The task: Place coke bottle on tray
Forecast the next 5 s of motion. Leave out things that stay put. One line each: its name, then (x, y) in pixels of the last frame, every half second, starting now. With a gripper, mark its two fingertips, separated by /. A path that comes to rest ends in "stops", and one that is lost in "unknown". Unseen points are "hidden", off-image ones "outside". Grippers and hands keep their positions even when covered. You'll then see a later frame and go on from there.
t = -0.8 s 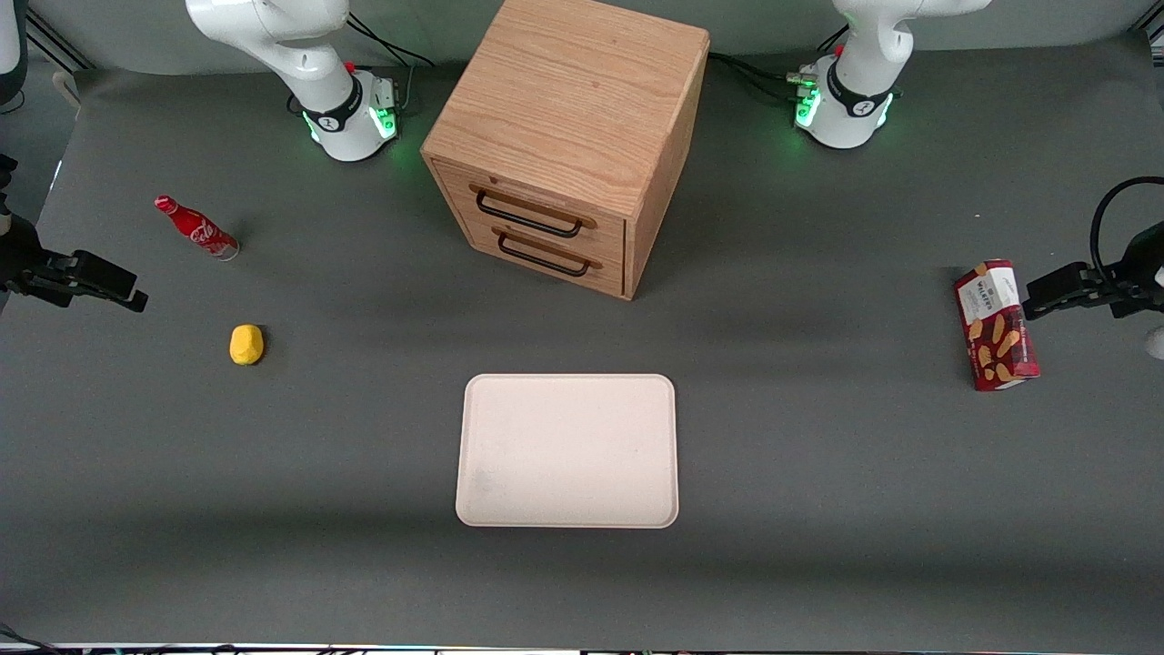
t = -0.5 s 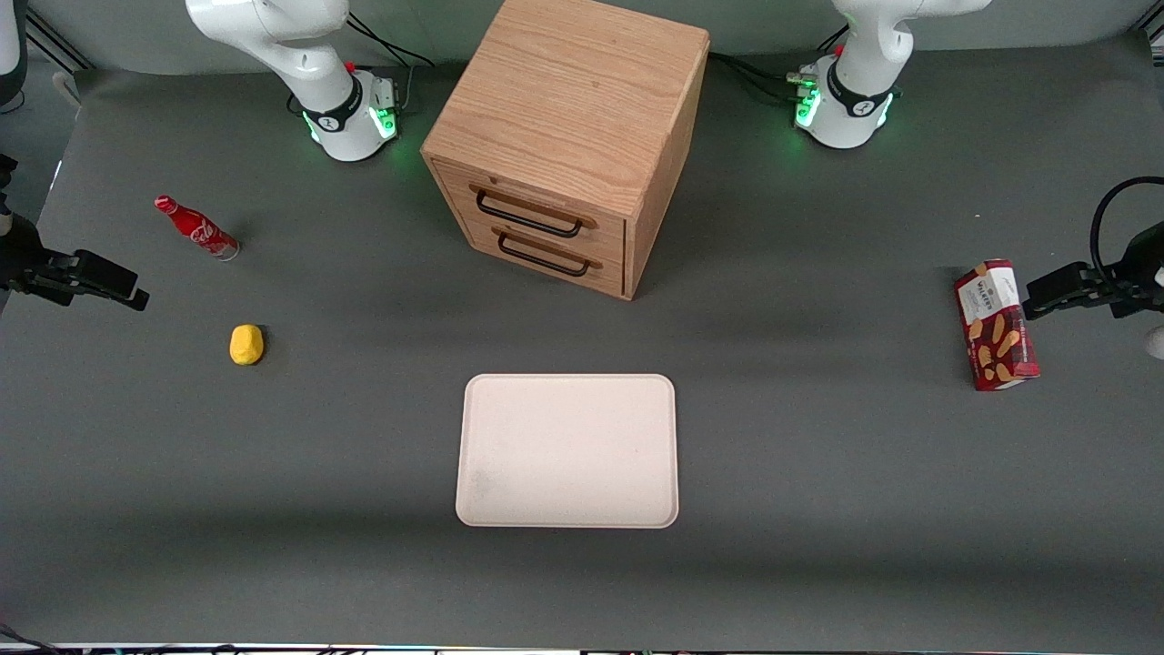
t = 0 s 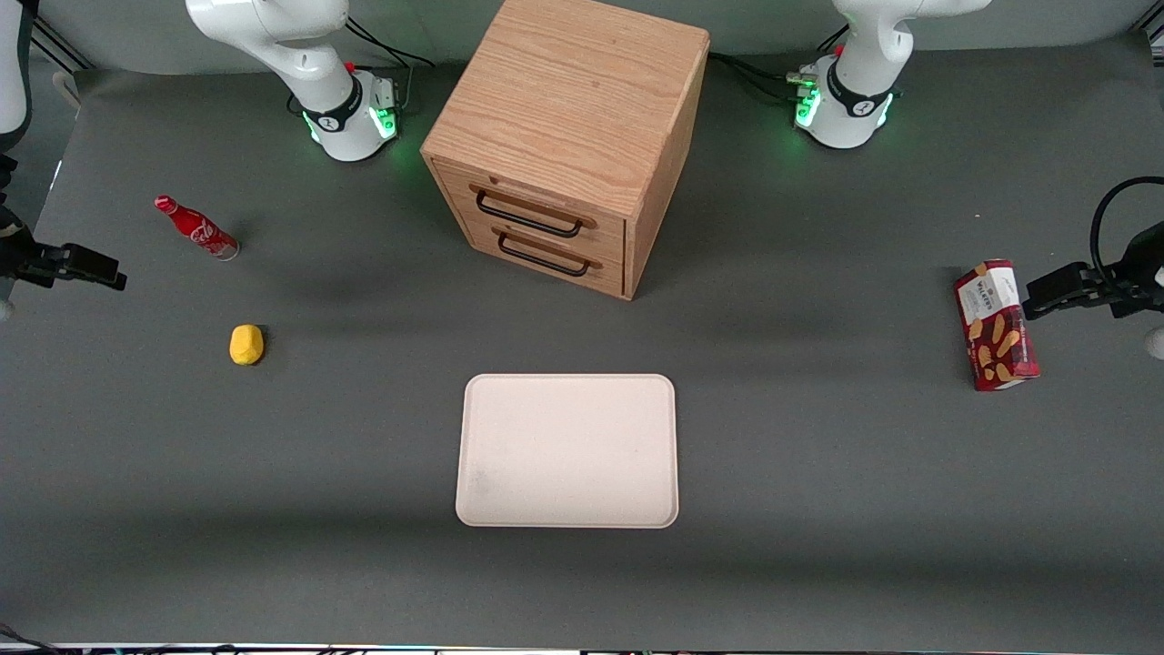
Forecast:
red coke bottle: (200, 229) (200, 229) (200, 229) (200, 229) (200, 229) (200, 229) (200, 229) (180, 233) (129, 263) (223, 340) (324, 414)
gripper: (58, 283)/(124, 286) (93, 240)/(146, 236) (128, 216)/(177, 210) (141, 206)/(187, 200) (145, 210)/(189, 204) (160, 211)/(183, 208) (164, 211)/(180, 209) (139, 211)/(156, 208) (70, 240)/(94, 236) (135, 320)/(161, 317) (281, 397)/(304, 394)

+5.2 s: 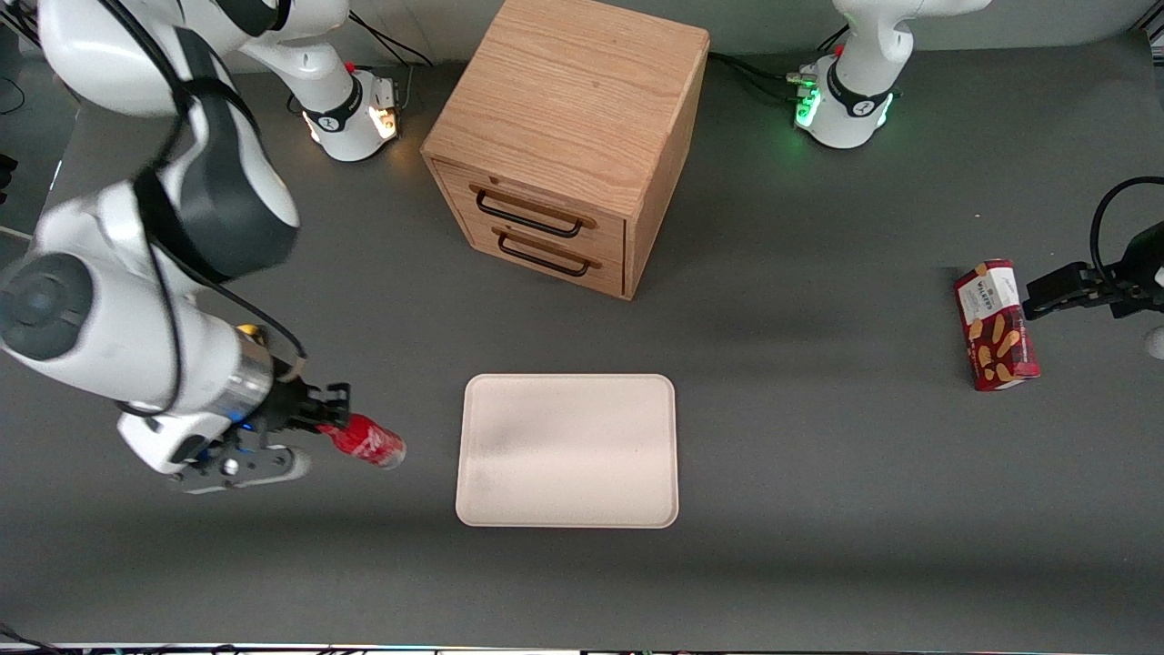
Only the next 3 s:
red coke bottle: (364, 440) (439, 474) (466, 491) (475, 492) stops
gripper: (323, 425)/(346, 422) (412, 461)/(432, 457) (437, 478)/(457, 475) (445, 479)/(469, 476) (430, 487)/(488, 482) (416, 490)/(474, 487) (297, 405)/(358, 412)

